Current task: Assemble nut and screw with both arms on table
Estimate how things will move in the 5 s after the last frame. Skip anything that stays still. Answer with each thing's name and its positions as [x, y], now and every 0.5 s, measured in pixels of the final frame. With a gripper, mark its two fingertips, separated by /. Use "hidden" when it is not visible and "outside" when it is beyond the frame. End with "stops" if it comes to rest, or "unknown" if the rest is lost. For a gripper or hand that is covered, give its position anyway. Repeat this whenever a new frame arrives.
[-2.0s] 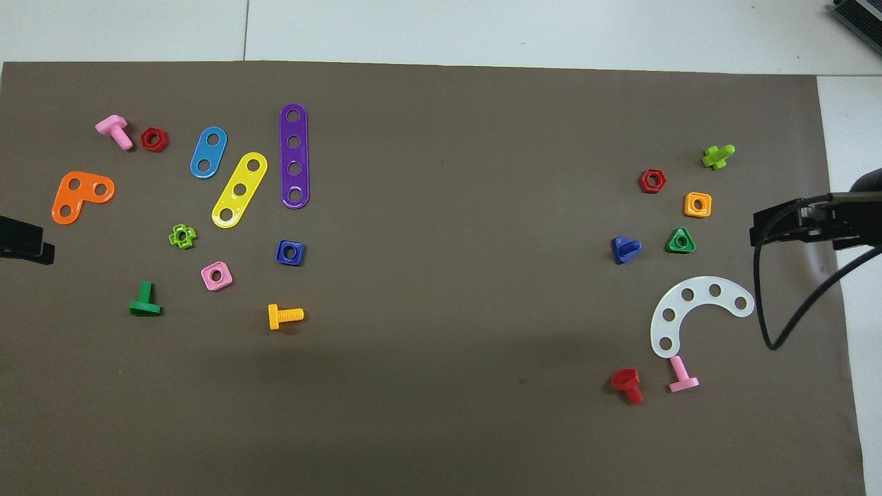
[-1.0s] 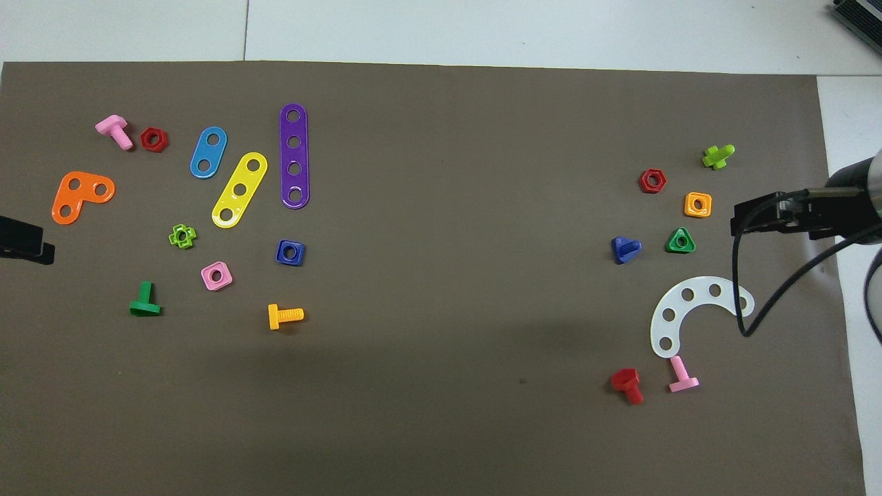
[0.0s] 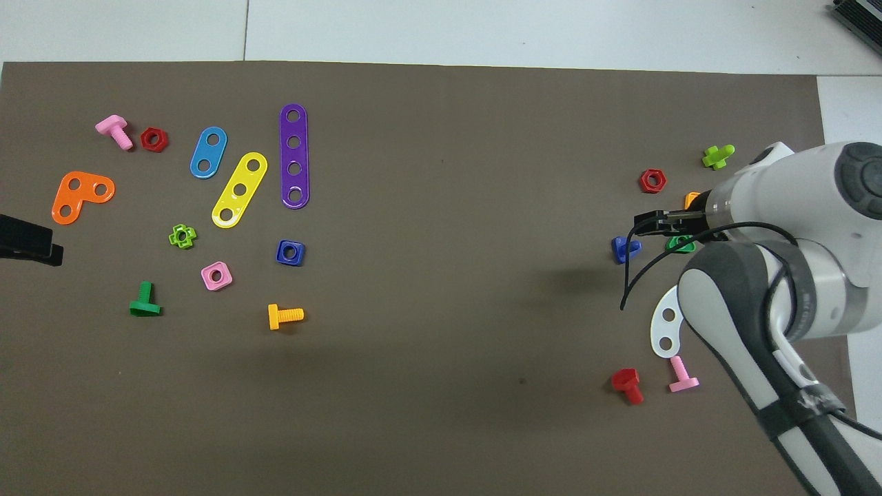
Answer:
blue screw: [626, 249] [626, 249] [626, 249] [614, 247] [557, 241] hidden hidden [436, 260] [436, 260] hidden hidden
blue square nut: [291, 252] [291, 252] [291, 252] [291, 252] [291, 252] [291, 252] [291, 252] [298, 250] [373, 253] hidden hidden
robot's left gripper: [51, 255]/outside [68, 259]/outside [144, 245]/[75, 242] [270, 231]/[217, 224] [292, 243]/[247, 234] [308, 260]/[267, 251] [301, 259]/[269, 252] [297, 258]/[274, 253] [369, 256]/[344, 254] [442, 264]/[416, 264] [454, 267]/[429, 267]
robot's right gripper: [708, 229]/[653, 227] [676, 236]/[628, 237] [664, 244]/[633, 247] [645, 241]/[635, 241] [566, 241]/[556, 240] [505, 247]/[495, 245] [459, 253]/[449, 251] [506, 236]/[466, 223] [633, 212]/[576, 196] [745, 218]/[679, 204] [801, 222]/[728, 212]

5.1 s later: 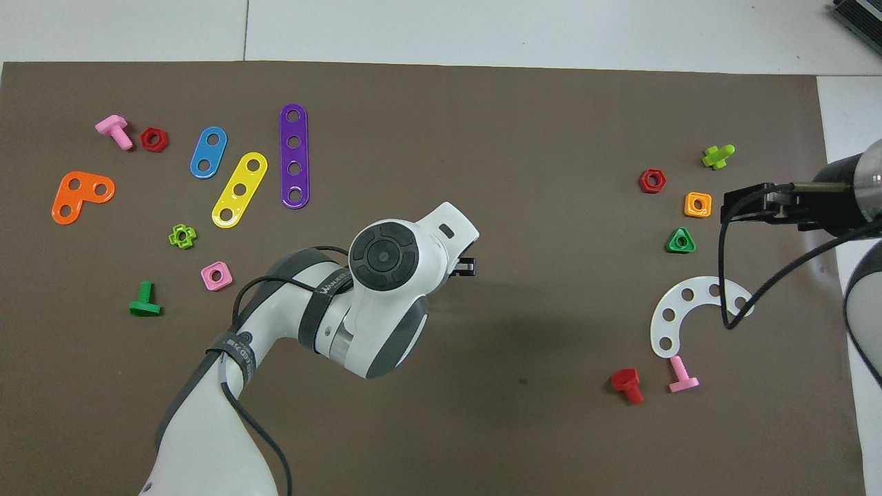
robot's left gripper: [453, 266]/[428, 266] [449, 255]/[424, 255] [447, 255]/[422, 255] [447, 256]/[422, 256] [449, 277]/[425, 277] [455, 279]/[424, 278] [443, 257]/[392, 256] [294, 267]/[231, 260] [151, 303]/[72, 298] [128, 261]/[51, 255] [119, 266]/[43, 263]

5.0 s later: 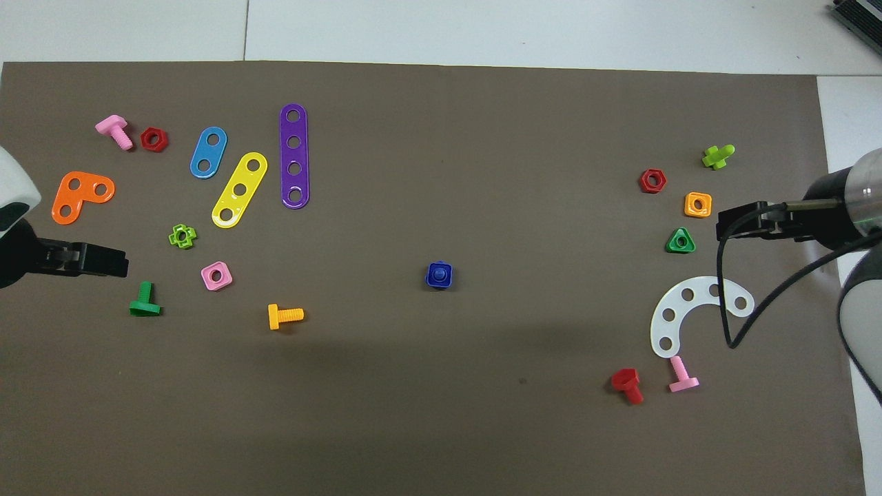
robot's left gripper: [119, 266]/[43, 263] [118, 272]/[43, 269] [118, 272]/[43, 269] [117, 271]/[42, 268] [118, 266]/[42, 262] [114, 253]/[37, 250] [111, 250]/[34, 248] [110, 250]/[32, 248] [125, 251]/[48, 247] [116, 243]/[42, 243] [113, 245]/[39, 245]

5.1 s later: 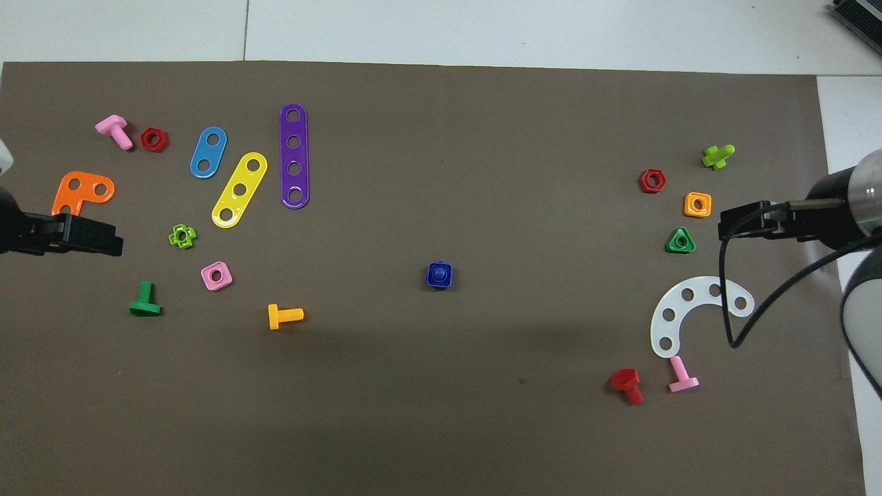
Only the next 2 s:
robot's left gripper: [113, 245]/[39, 246] [109, 260]/[34, 261] [110, 264]/[34, 266] [118, 264]/[43, 267] [120, 264]/[46, 267]

